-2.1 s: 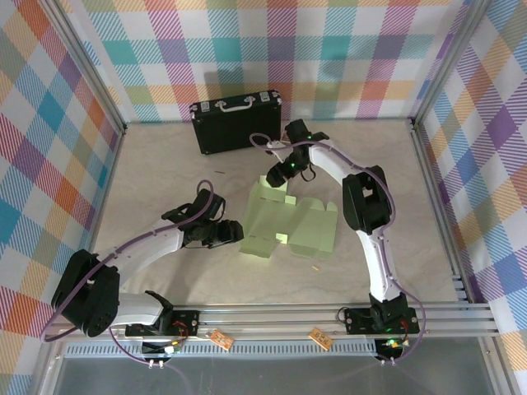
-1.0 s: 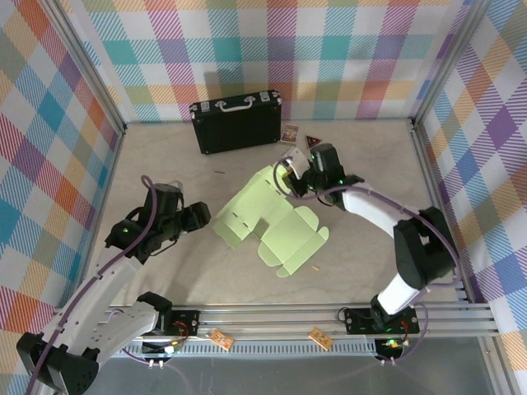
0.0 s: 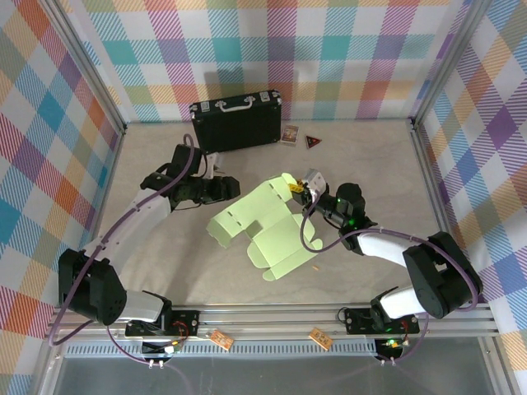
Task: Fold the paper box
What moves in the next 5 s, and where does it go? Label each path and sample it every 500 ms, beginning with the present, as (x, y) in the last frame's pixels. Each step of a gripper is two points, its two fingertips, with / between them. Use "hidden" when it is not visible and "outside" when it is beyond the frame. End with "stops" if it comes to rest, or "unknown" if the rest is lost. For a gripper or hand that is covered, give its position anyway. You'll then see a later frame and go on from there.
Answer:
robot's left gripper: (225, 194)/(238, 191) (236, 207)/(250, 208) (238, 209)/(252, 210) (243, 206)/(257, 206) (233, 201)/(245, 207) (232, 196)/(233, 196) (235, 198)/(236, 198) (240, 204)/(240, 204) stops
robot's right gripper: (290, 185)/(291, 184) (285, 184)/(286, 184) (282, 184)/(283, 184) (280, 180)/(280, 179) (279, 182)/(279, 181) (276, 187)/(284, 175) (287, 167)/(298, 145) (284, 173)/(286, 153) (276, 190)/(274, 172) (278, 163)/(282, 144) (272, 176)/(273, 161)

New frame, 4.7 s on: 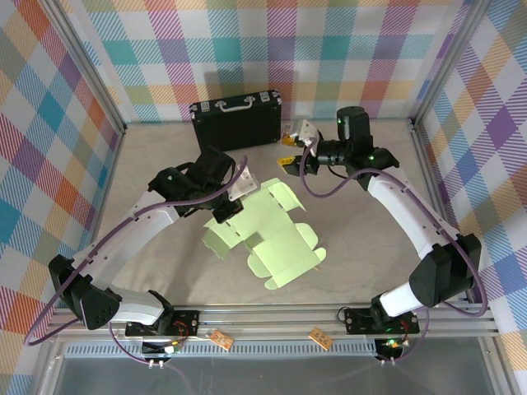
light green paper box: (265, 230) (263, 230) (260, 229) (264, 225) (249, 202) (249, 183) (246, 201) (253, 209) (256, 208) (256, 211) (257, 215)
robot's left gripper: (238, 204)/(238, 204) (237, 204)/(237, 204) (234, 202)/(234, 202) (229, 208)/(229, 208) (230, 221)/(230, 221) (230, 205)/(230, 205) stops
robot's right gripper: (278, 162)/(282, 144) (270, 185)/(270, 169) (266, 181)/(271, 158) (269, 203)/(278, 180) (267, 171)/(275, 155) (273, 188)/(275, 161) (277, 168)/(283, 140) (266, 190)/(264, 164) (255, 196)/(251, 174) (256, 199)/(251, 172) (273, 194)/(270, 170)

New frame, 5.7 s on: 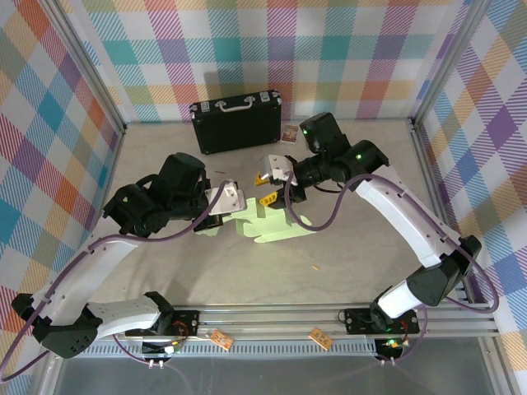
light green paper box: (258, 220) (260, 217) (259, 215) (274, 216) (272, 231) (272, 238) stops
robot's left gripper: (230, 206)/(230, 206) (231, 206)/(231, 207) (230, 202)/(231, 209) (177, 176)/(198, 201) (203, 201)/(213, 224) (216, 213)/(222, 237) (225, 221)/(229, 243) (215, 222)/(219, 248) (201, 221)/(205, 245) (224, 221)/(225, 244) (237, 222)/(237, 242)
robot's right gripper: (260, 203)/(256, 186) (254, 205)/(252, 197) (252, 197)/(252, 197) (277, 205)/(277, 204) (292, 226)/(291, 225) (287, 225)/(287, 224) (284, 223)/(284, 223) (284, 224)/(284, 223) (286, 228)/(286, 228) stops

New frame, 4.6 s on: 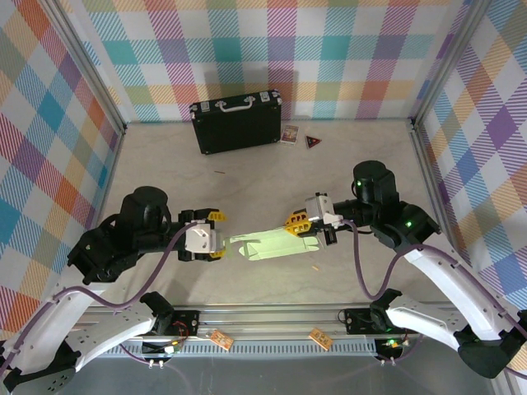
robot's left gripper: (227, 221)/(227, 245) (239, 224)/(239, 240) (241, 228)/(241, 230) (241, 228)/(241, 229) (250, 217)/(250, 218) (252, 211)/(252, 211) (251, 217)/(251, 218) stops
robot's right gripper: (285, 228)/(285, 228) (285, 228)/(284, 228) (283, 227)/(283, 226) (283, 225)/(283, 224) (271, 218)/(273, 192) (285, 191)/(300, 168) (286, 207)/(300, 196) (278, 210)/(284, 194) (281, 217)/(280, 200) (277, 217)/(275, 204) (276, 217)/(275, 214)

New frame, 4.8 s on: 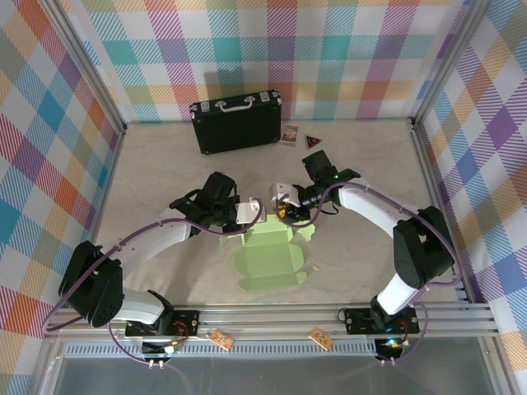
light green paper box: (268, 249) (269, 254) (272, 258) (271, 257) (264, 249) (256, 240) stops
robot's left gripper: (253, 218)/(253, 219) (249, 212)/(251, 229) (203, 187)/(222, 195) (196, 209)/(214, 206) (199, 210)/(219, 207) (225, 193)/(240, 207) (232, 204)/(241, 221) (226, 206)/(234, 222) (226, 208)/(232, 221) (227, 211)/(233, 223) (228, 213)/(233, 223)
robot's right gripper: (276, 219)/(275, 211) (276, 215)/(276, 215) (277, 214)/(277, 213) (273, 232)/(272, 232) (263, 207)/(263, 207) stops

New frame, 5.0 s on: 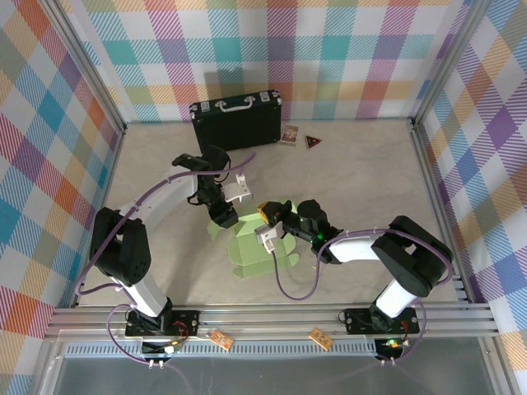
robot's left gripper: (228, 213)/(233, 223) (229, 214)/(233, 222) (230, 217)/(233, 225) (231, 222)/(234, 230) stops
robot's right gripper: (259, 209)/(259, 208) (259, 209)/(259, 208) (262, 213)/(261, 203) (288, 205)/(301, 186) (310, 210)/(325, 208) (300, 219)/(308, 219) (293, 223)/(299, 224) (297, 217)/(310, 219) (305, 218)/(317, 219) (314, 238)/(315, 238) (300, 242)/(300, 242)

